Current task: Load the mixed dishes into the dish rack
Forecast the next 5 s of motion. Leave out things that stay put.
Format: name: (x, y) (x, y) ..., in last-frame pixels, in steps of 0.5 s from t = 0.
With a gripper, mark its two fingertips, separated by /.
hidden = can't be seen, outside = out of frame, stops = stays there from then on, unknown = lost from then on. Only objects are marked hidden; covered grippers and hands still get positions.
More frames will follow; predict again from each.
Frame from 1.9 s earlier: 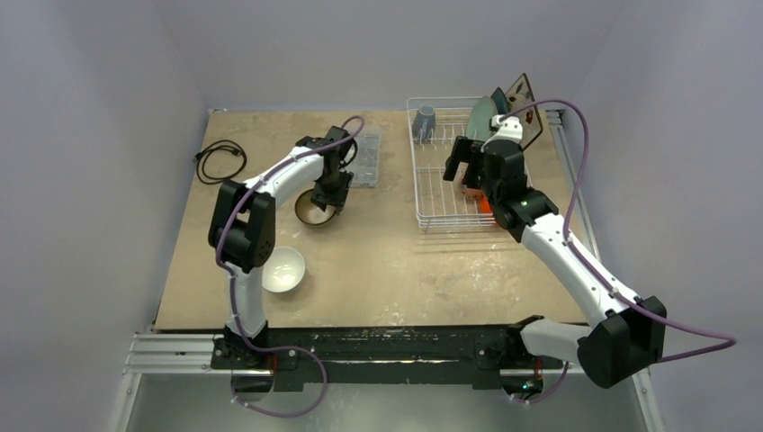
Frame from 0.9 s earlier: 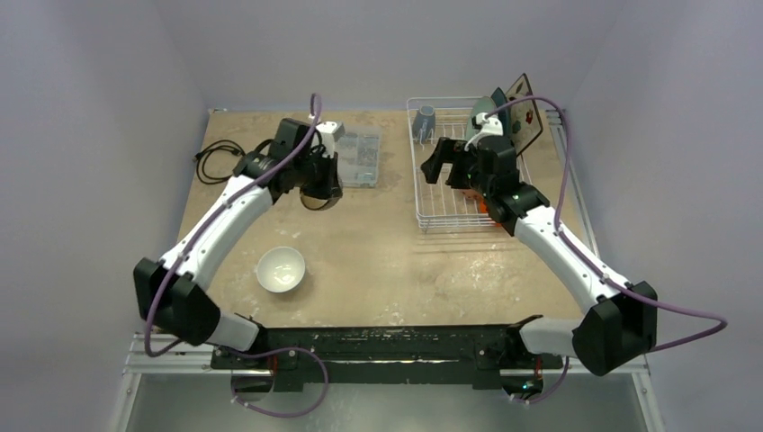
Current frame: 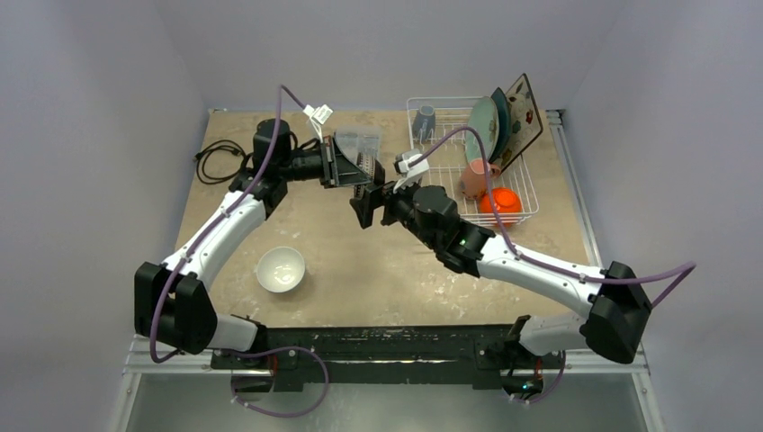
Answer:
dark brown bowl: (370, 174) (368, 174) (367, 174) (366, 183) (368, 188) (388, 175) (419, 150) (430, 156) (439, 164) (434, 171) hidden
left gripper: (368, 175)/(368, 180) (368, 175)/(368, 180) (367, 175)/(367, 180) (368, 175)/(366, 184) (363, 174)/(360, 183) (356, 172)/(352, 180) stops
right gripper: (364, 228)/(361, 197) (358, 221)/(368, 189) (356, 218)/(368, 187) (355, 220)/(365, 189) (365, 215)/(365, 191) (393, 195)/(386, 176) (427, 167)/(419, 149) (429, 168)/(430, 158) (429, 169)/(439, 168) (421, 179)/(434, 176) (422, 188)/(434, 182)

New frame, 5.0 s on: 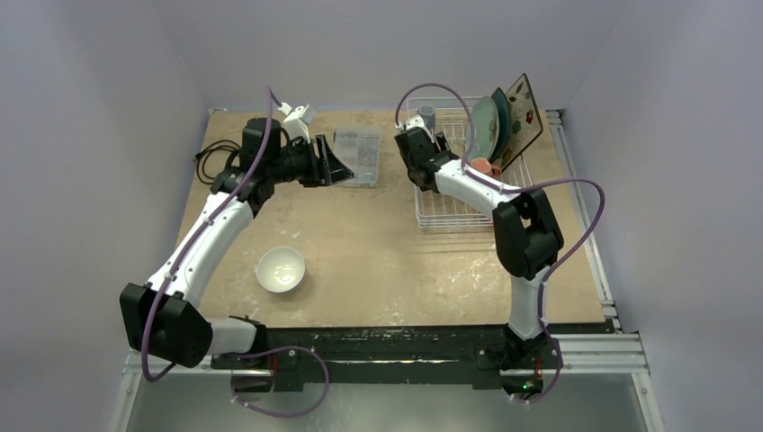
left gripper: (355, 173)/(351, 180) (355, 173)/(351, 180) (355, 174)/(351, 180) (355, 174)/(351, 180) (355, 175)/(351, 181) (355, 175)/(351, 181) (355, 177)/(351, 183) (355, 177)/(351, 183) (351, 178)/(345, 185) (343, 181)/(333, 189) (322, 216)/(323, 220)
right gripper: (422, 189)/(434, 183) (422, 188)/(434, 183) (421, 188)/(434, 183) (421, 187)/(434, 183) (415, 189)/(431, 187) (409, 191)/(428, 191) (428, 195)/(438, 191) (425, 190)/(435, 189) (423, 193)/(437, 193) (423, 200)/(443, 202) (423, 207)/(445, 209)

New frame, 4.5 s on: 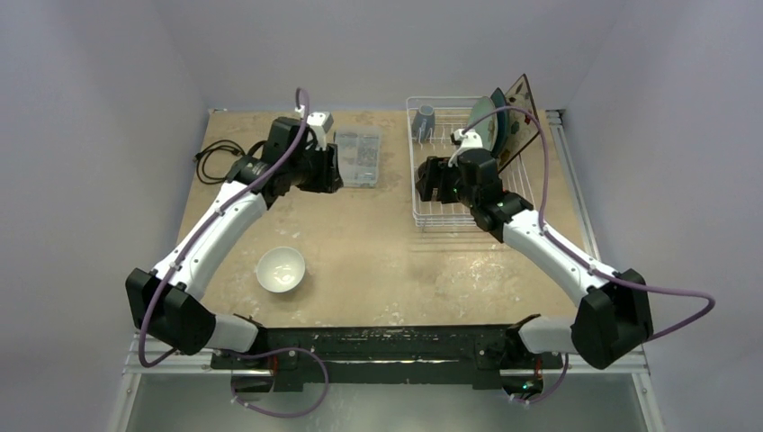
white bowl: (280, 270) (280, 270) (280, 270) (284, 269) (319, 232) (350, 191) (353, 200) (351, 199) (349, 198) (349, 201) (349, 205)
left gripper: (342, 181)/(333, 190) (321, 218)/(322, 223) (299, 256)/(312, 256) (301, 266)/(308, 266) (332, 226)/(336, 228) (361, 183)/(359, 188) (363, 191)/(360, 196) (361, 190)/(358, 195) (358, 189)/(356, 195) (361, 190)/(357, 197) (365, 192)/(359, 199)
right gripper: (423, 200)/(444, 203) (423, 207)/(445, 210) (422, 214)/(447, 216) (423, 218)/(448, 220) (413, 227)/(437, 228) (385, 243)/(395, 234) (361, 248)/(348, 225) (353, 239)/(346, 216) (344, 230)/(343, 208) stops

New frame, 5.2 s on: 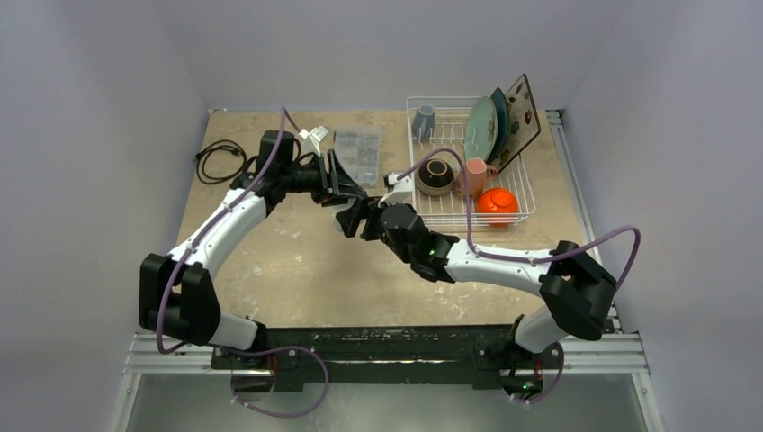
white bowl: (349, 206) (359, 206) (368, 205) (377, 204) (387, 204) (396, 203) (405, 202) (414, 202) (424, 201) (433, 200) (442, 200)
left gripper: (366, 192)/(360, 200) (364, 192)/(358, 200) (362, 191)/(356, 199) (360, 191)/(354, 199) (358, 190)/(353, 198) (357, 190)/(351, 198) (355, 189)/(349, 197) (353, 189)/(347, 197) stops
right gripper: (347, 236)/(342, 214) (354, 234)/(351, 213) (361, 231)/(360, 212) (368, 228)/(369, 211) (375, 226)/(378, 211) (382, 223)/(386, 210) (389, 220)/(395, 209) (397, 218)/(404, 208) (404, 215)/(413, 207) (411, 212)/(422, 207) (418, 210)/(431, 206)

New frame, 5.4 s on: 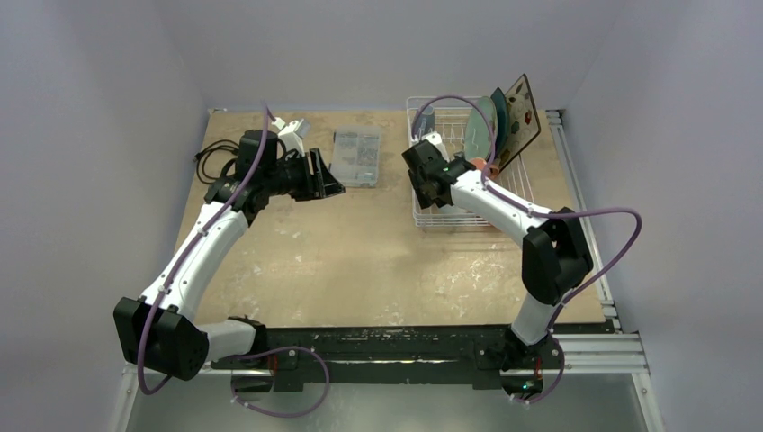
right gripper: (423, 208)/(438, 205) (424, 210)/(438, 207) (424, 211)/(438, 208) (425, 213)/(438, 209) (425, 215)/(438, 211) (426, 217)/(438, 212) (427, 219)/(438, 213) (427, 221)/(438, 215) stops

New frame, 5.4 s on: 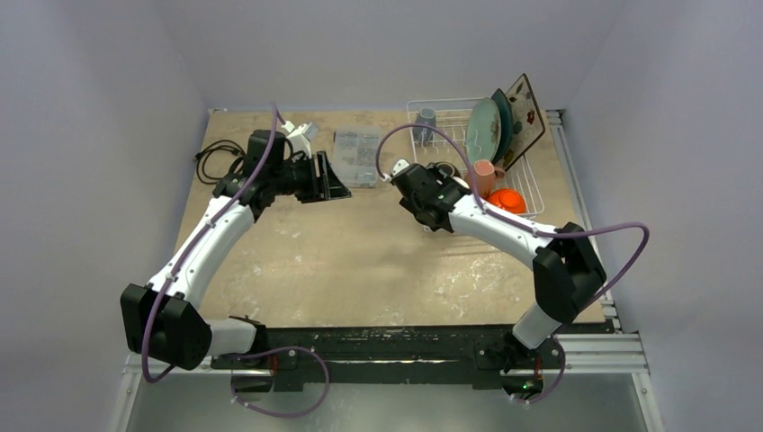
left gripper: (352, 192)/(346, 198) (353, 194)/(347, 200) (354, 195)/(348, 201) (355, 196)/(349, 202) (357, 198)/(351, 204) (358, 199)/(352, 205) (359, 201)/(353, 207) (360, 202)/(354, 208) stops
right gripper: (429, 228)/(439, 220) (431, 223)/(441, 217) (434, 218)/(444, 214) (436, 214)/(446, 211) (438, 209)/(449, 208) (440, 204)/(451, 205) (443, 199)/(454, 202) (445, 195)/(457, 199) (447, 190)/(459, 197) (449, 185)/(462, 194) (451, 180)/(464, 191)

